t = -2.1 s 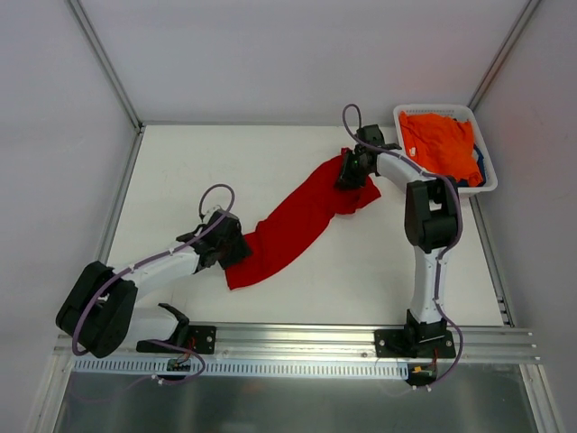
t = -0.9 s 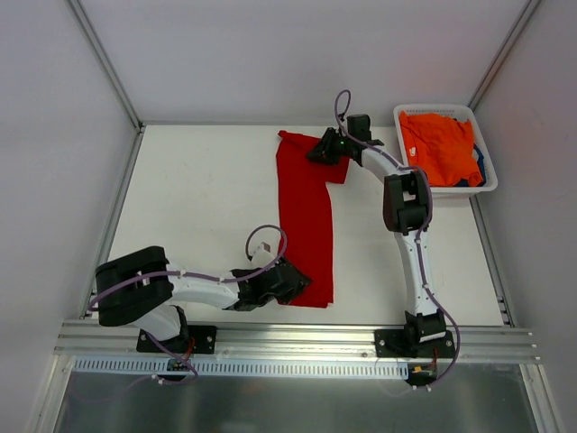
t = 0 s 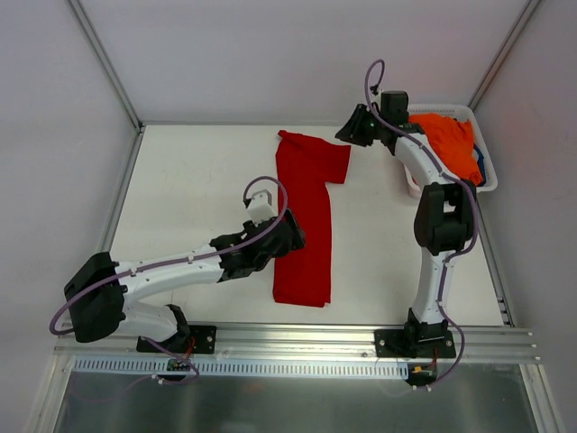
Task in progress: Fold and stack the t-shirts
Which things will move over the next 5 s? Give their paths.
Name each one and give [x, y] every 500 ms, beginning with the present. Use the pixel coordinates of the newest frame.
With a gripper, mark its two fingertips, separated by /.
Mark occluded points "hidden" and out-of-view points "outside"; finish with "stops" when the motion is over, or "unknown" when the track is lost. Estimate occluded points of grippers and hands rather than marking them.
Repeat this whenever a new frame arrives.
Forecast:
robot's left gripper: [279, 240]/[304, 233] [255, 231]/[280, 225] [252, 232]/[277, 226] [252, 232]/[277, 226] [250, 231]/[275, 225] [248, 234]/[273, 228] [247, 235]/[272, 229] [246, 237]/[271, 231] stops
robot's right gripper: [337, 137]/[342, 139] [356, 163]/[363, 166] [352, 163]/[359, 166] [347, 161]/[354, 166] [341, 162]/[346, 167] [338, 169]/[338, 169] [332, 164]/[332, 164] [314, 158]/[314, 158] [292, 169]/[300, 171] [293, 173]/[304, 175] [307, 157]/[318, 160]

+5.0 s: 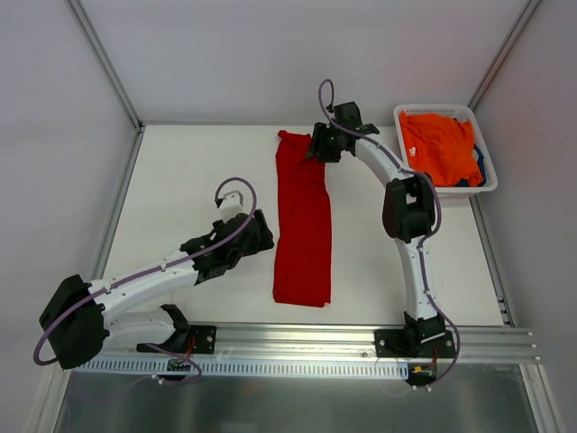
robot's left gripper: [245, 239]/[270, 233] [245, 241]/[270, 235] [245, 241]/[270, 236] [245, 242]/[270, 236] [245, 244]/[270, 238] [245, 243]/[270, 238] [245, 243]/[270, 237] [245, 243]/[270, 237] [250, 255]/[274, 250] [253, 266]/[277, 260] [262, 284]/[286, 280]
robot's right gripper: [306, 159]/[317, 161] [309, 156]/[316, 158] [308, 156]/[315, 158] [301, 152]/[307, 154] [271, 145]/[275, 147] [280, 157]/[286, 158] [304, 159]/[311, 161] [327, 167]/[336, 170] [337, 176]/[348, 178] [333, 227]/[345, 227] [326, 264]/[338, 262]

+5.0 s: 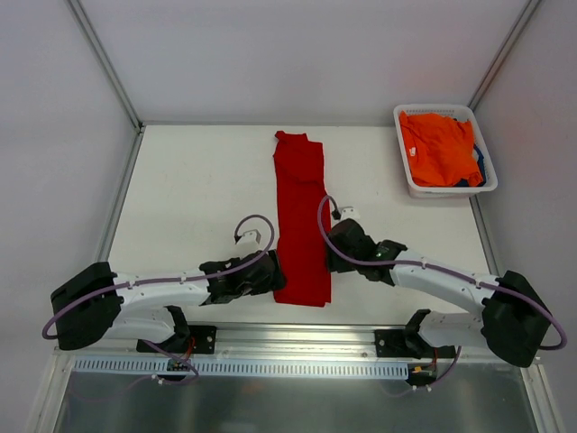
robot's left gripper: [262, 283]/[285, 279] [265, 292]/[288, 287] [266, 296]/[288, 291] [267, 293]/[288, 287] [269, 292]/[290, 286] [270, 292]/[292, 286] [268, 292]/[289, 286] [270, 296]/[288, 291] [278, 304]/[295, 298] [275, 304]/[292, 298] [274, 305]/[290, 297]
robot's right gripper: [326, 261]/[338, 259] [318, 286]/[331, 283] [318, 299]/[332, 297] [325, 305]/[338, 304] [338, 302]/[349, 302] [327, 308]/[339, 307] [327, 306]/[339, 304] [321, 301]/[335, 298] [322, 298]/[336, 295] [313, 302]/[326, 298] [309, 301]/[322, 298]

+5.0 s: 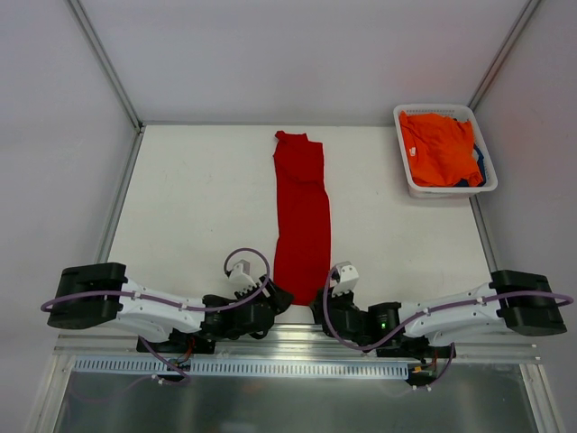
robot's left gripper: [274, 305]/[290, 297] [273, 305]/[289, 296] [273, 305]/[289, 296] [273, 305]/[287, 296] [274, 304]/[280, 300] [273, 304]/[284, 297] [274, 304]/[285, 297] [272, 307]/[285, 300] [272, 305]/[283, 298] [273, 301]/[273, 300] [273, 300]/[273, 300]
robot's right gripper: [310, 302]/[323, 298] [313, 302]/[326, 298] [316, 304]/[329, 300] [311, 305]/[322, 302] [315, 305]/[317, 304] [317, 304]/[318, 304] [321, 304]/[321, 304] stops

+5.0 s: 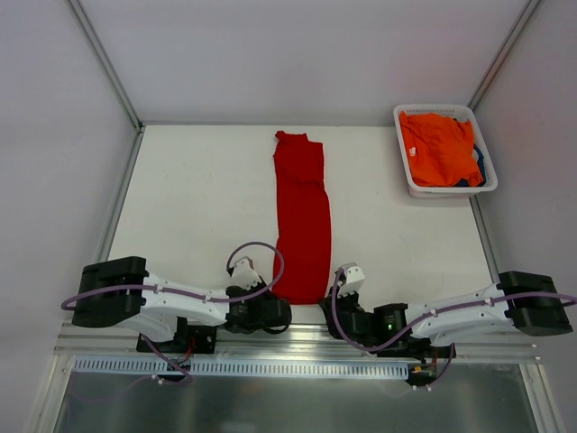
red t-shirt: [302, 220] [299, 219] [300, 212] [300, 199] [301, 193] [301, 192] [300, 191] [301, 189] stops
robot's left gripper: [273, 300]/[273, 300] [263, 296]/[264, 296] [263, 273]/[264, 273] [266, 249]/[267, 249] [277, 223]/[277, 223] [277, 206]/[278, 206] [272, 198]/[273, 198] [276, 183]/[277, 183] [273, 182]/[274, 182] [260, 171]/[283, 170] [251, 170]/[277, 168]
robot's right gripper: [320, 301]/[320, 301] [318, 295]/[318, 295] [318, 284]/[318, 284] [327, 257]/[327, 257] [334, 241]/[334, 241] [334, 222]/[334, 222] [326, 206]/[326, 206] [326, 189]/[326, 189] [320, 187]/[320, 187] [318, 180]/[334, 179] [325, 178]/[342, 177]

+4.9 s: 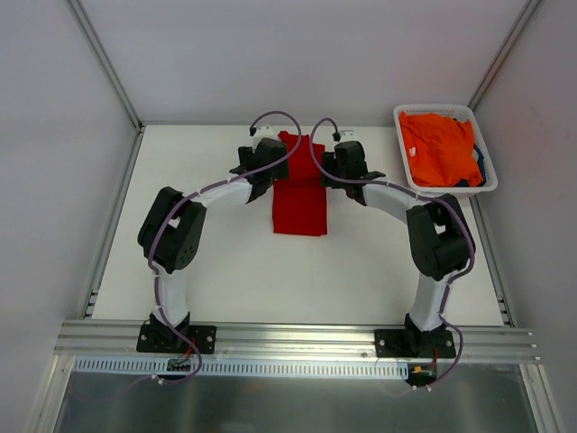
red t-shirt: [299, 186] [299, 186] [299, 186] [299, 186] [299, 186] [297, 187] [295, 190] [295, 193] [295, 196] [292, 200] [287, 203]
robot's left gripper: [255, 168]/[280, 166] [238, 189]/[264, 185] [248, 219]/[272, 214] [255, 226]/[278, 222] [265, 223]/[282, 220] [273, 229]/[285, 228] [279, 233]/[283, 232] [281, 234]/[282, 234] [277, 241]/[282, 241] [271, 246]/[277, 246] [271, 253]/[283, 252]
robot's right gripper: [322, 177]/[339, 177] [328, 195]/[345, 194] [323, 226]/[340, 225] [317, 229]/[334, 229] [317, 230]/[326, 230] [319, 230]/[323, 230] [320, 230]/[321, 230] [319, 234]/[320, 234] [317, 241]/[318, 241] stops

